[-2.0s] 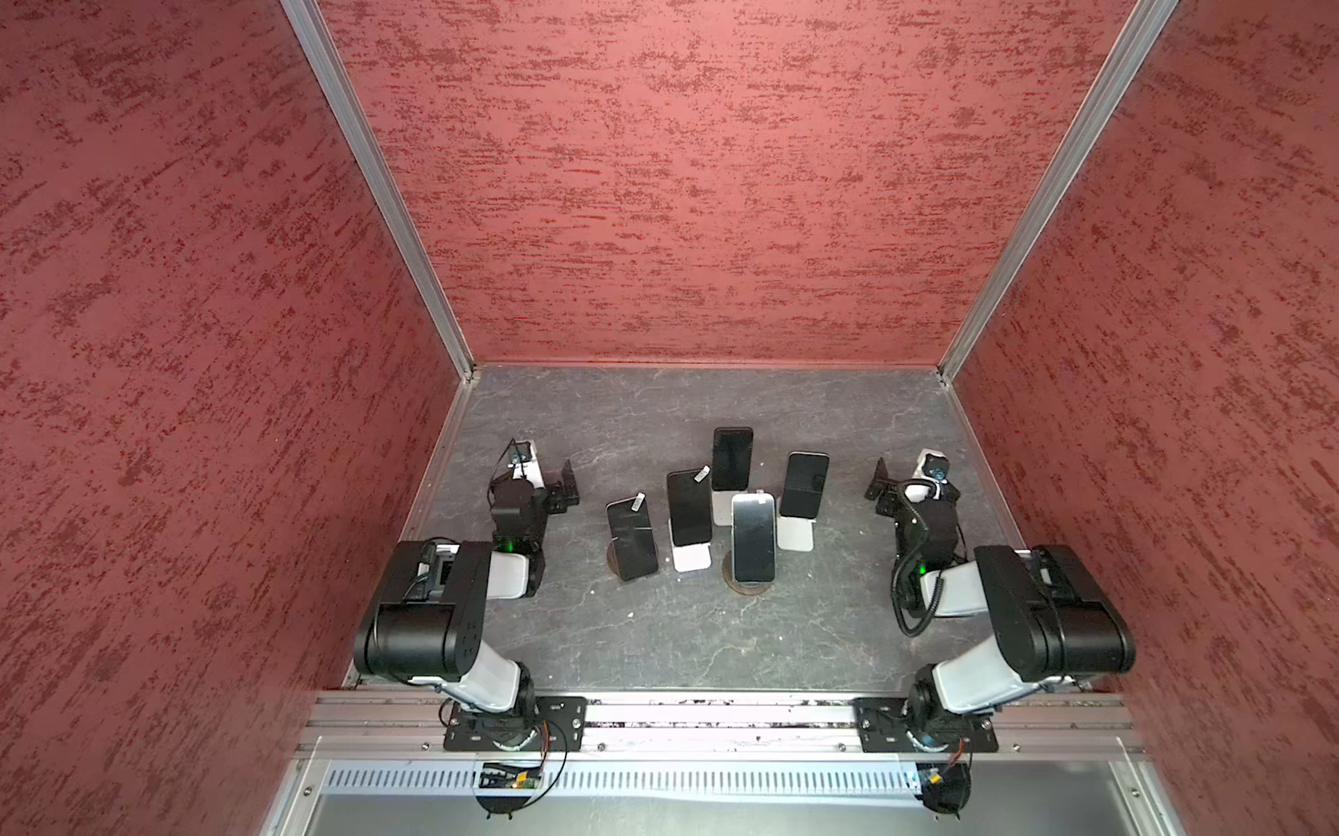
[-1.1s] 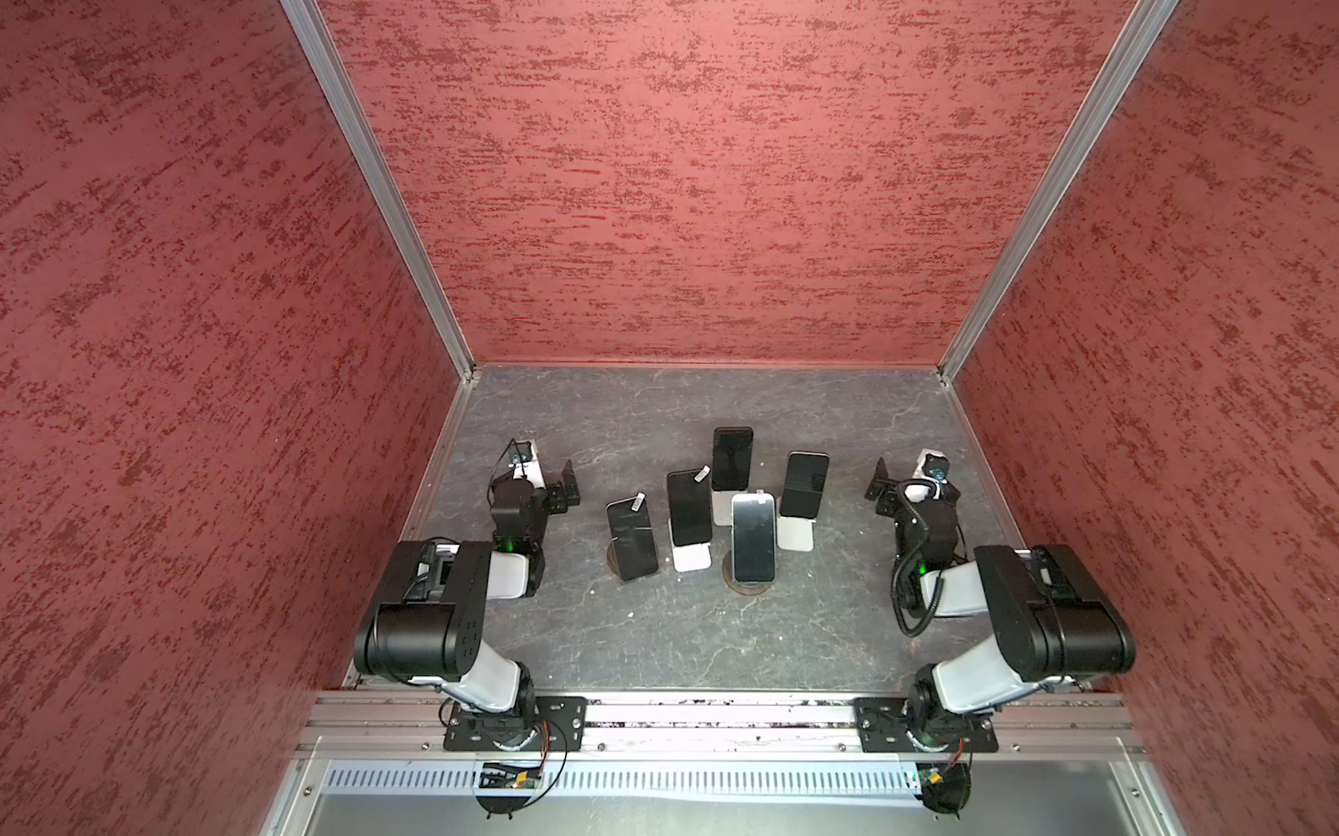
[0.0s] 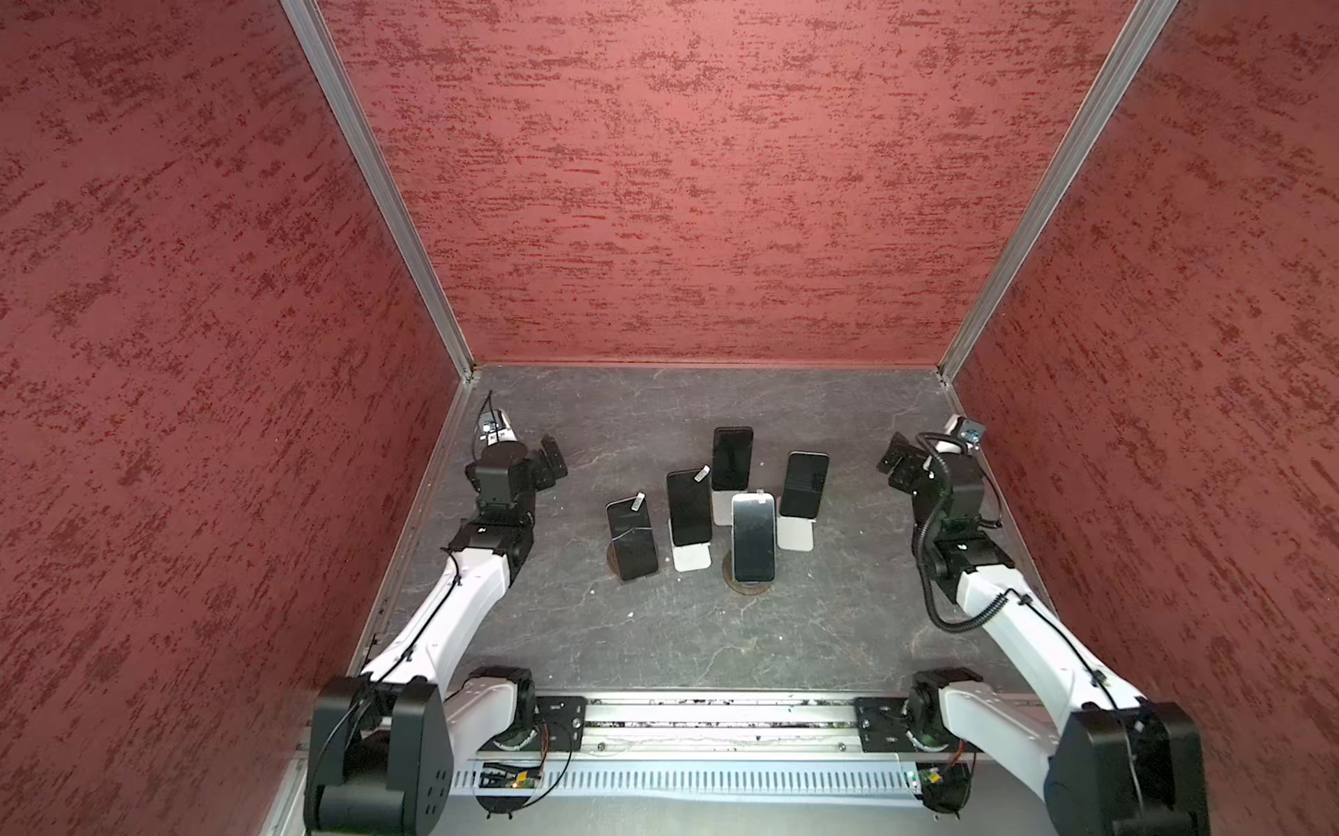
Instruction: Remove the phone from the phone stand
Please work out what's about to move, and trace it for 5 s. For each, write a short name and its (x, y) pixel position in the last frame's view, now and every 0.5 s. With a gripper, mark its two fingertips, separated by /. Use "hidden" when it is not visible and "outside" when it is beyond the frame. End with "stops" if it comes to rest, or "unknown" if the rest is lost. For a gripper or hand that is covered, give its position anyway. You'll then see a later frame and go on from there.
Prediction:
robot's left gripper: (494, 455)/(548, 438) (521, 480)/(575, 466) (576, 510)/(626, 505) (617, 524)/(666, 526) (631, 514)/(681, 519) stops
robot's right gripper: (896, 435)/(948, 454) (881, 452)/(934, 472) (829, 460)/(881, 474) (794, 468)/(845, 475) (782, 480)/(832, 482) (778, 475)/(828, 477) (780, 466)/(825, 469) (783, 468)/(820, 471) (784, 467)/(820, 470) (784, 469)/(821, 471) (795, 459)/(833, 463)

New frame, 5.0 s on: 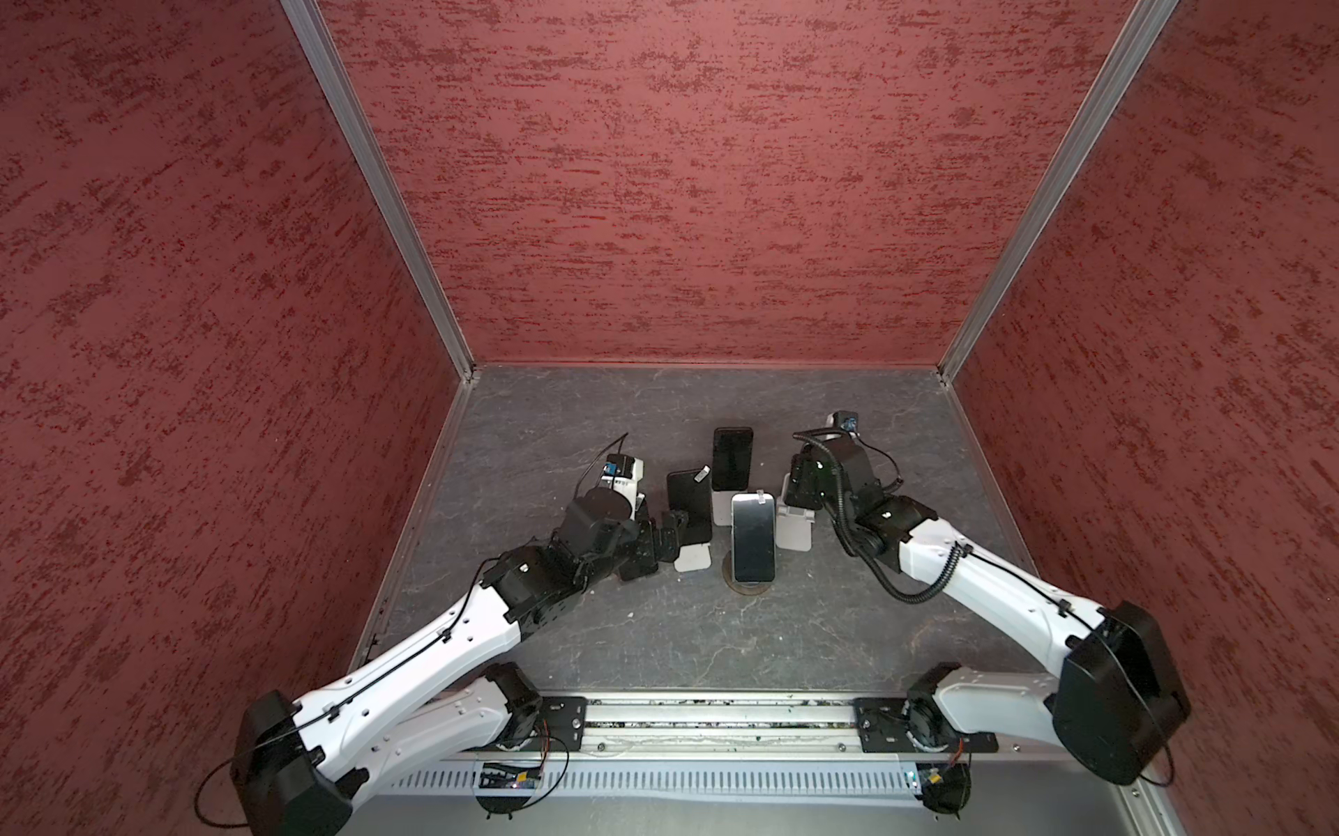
black phone: (812, 479) (837, 486) (849, 493) (851, 501) (848, 500) (839, 493) (836, 487) stops
robot's right gripper: (794, 459)/(832, 462) (824, 461)/(865, 466) (847, 483)/(887, 489) (839, 494)/(877, 498) (833, 476)/(868, 478) (818, 472)/(851, 472) stops

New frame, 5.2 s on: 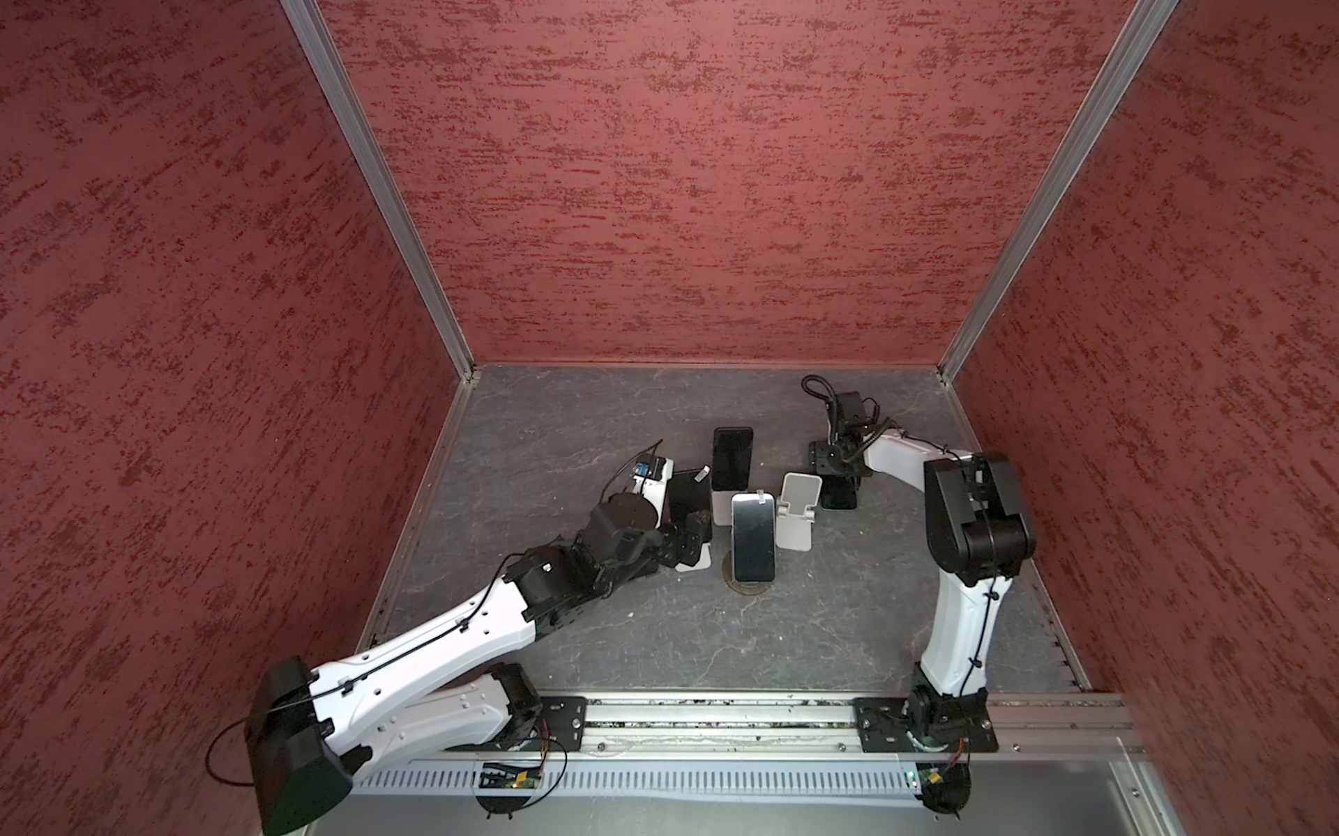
robot's right gripper: (818, 464)/(850, 463) (817, 465)/(851, 463) (816, 465)/(851, 463) (813, 466)/(850, 466) (824, 445)/(866, 448) (821, 446)/(868, 451) (790, 460)/(836, 462) (777, 480)/(821, 480) stops

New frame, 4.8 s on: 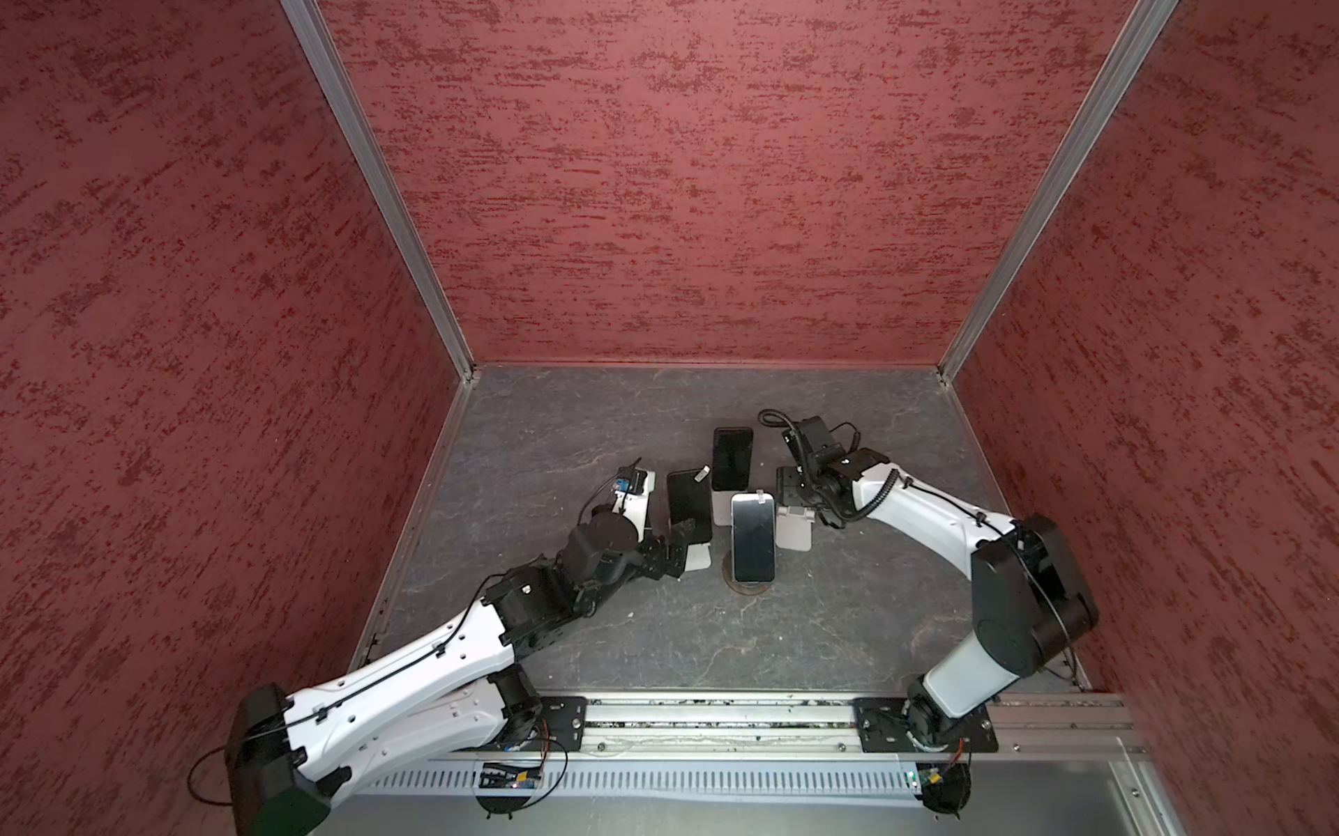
white phone stand: (797, 512) (793, 495) (824, 470) (881, 466) (885, 464) (884, 458) stops
robot's right gripper: (781, 489)/(813, 489) (779, 472)/(811, 471) (813, 447)/(846, 448) (872, 437)/(906, 444) (880, 437)/(913, 445) (879, 427)/(910, 434) (876, 429)/(907, 436) (871, 427)/(912, 436) (881, 409)/(929, 421) (880, 415)/(931, 427) (844, 430)/(895, 438)

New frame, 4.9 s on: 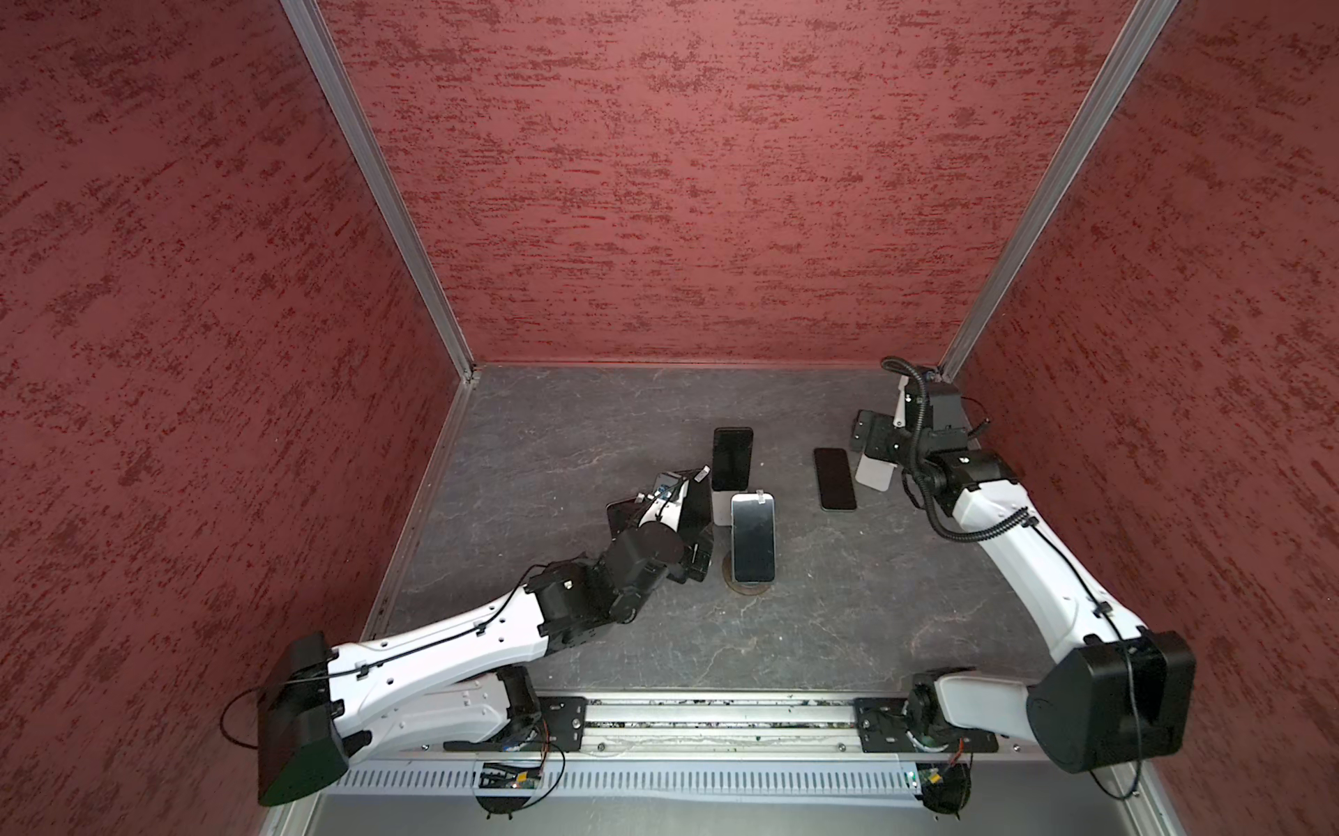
silver-edged phone: (753, 537) (753, 537) (753, 537) (753, 537) (753, 537) (753, 537) (753, 537) (753, 537) (755, 526) (775, 512) (809, 520)
robot's right gripper: (854, 423)/(906, 432) (810, 468)/(858, 471) (776, 494)/(823, 490) (748, 522)/(795, 513) (726, 525)/(775, 517) (726, 521)/(777, 515) (727, 519)/(770, 515) (730, 519)/(767, 516) (729, 508)/(767, 505) (747, 490)/(786, 488) (793, 497)/(833, 499)

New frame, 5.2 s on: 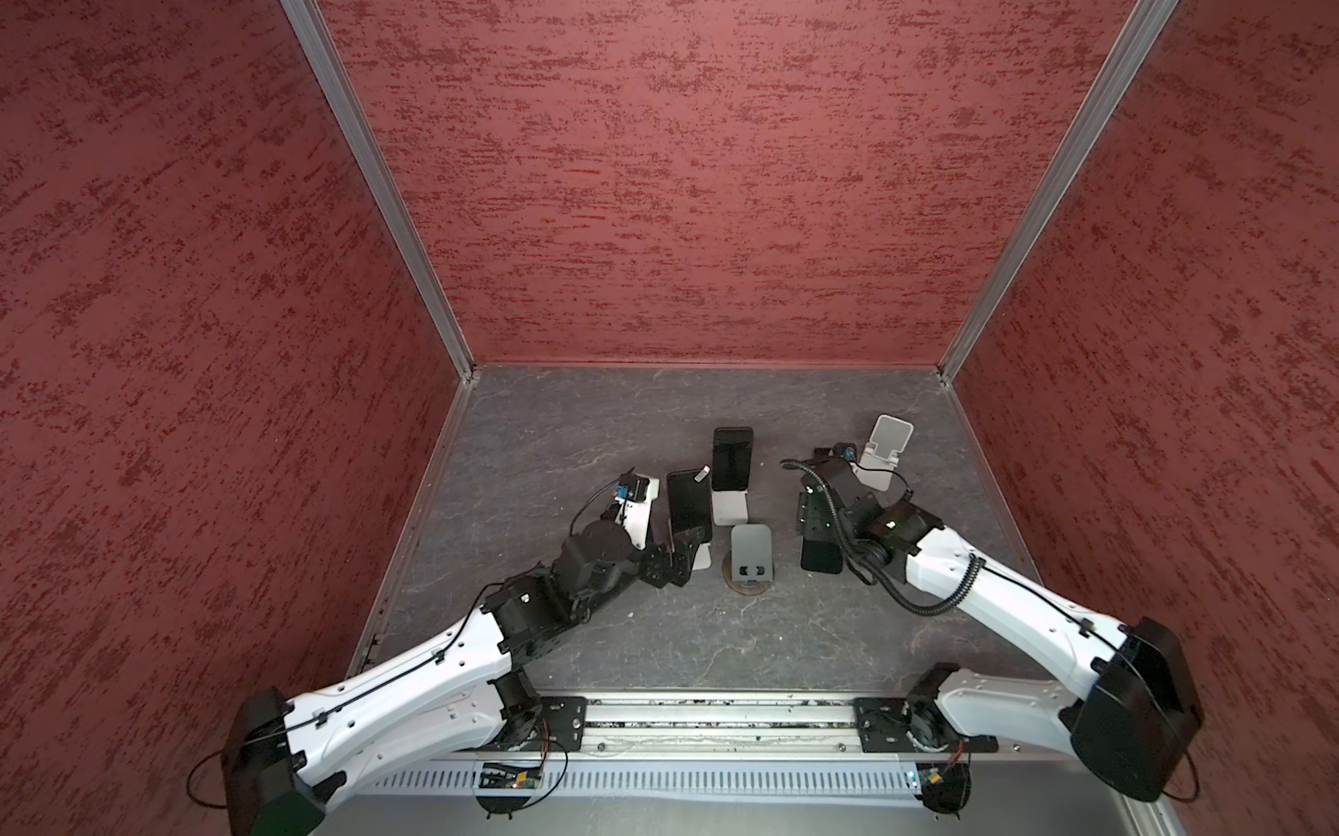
silver-edged phone: (822, 529) (815, 522) (807, 510) (798, 502) (795, 495) (795, 491) (794, 485) stops
robot's right gripper: (803, 506)/(843, 508) (796, 505)/(833, 503) (789, 490)/(824, 488) (781, 483)/(814, 480) (776, 475)/(809, 473) (776, 473)/(807, 472) stops

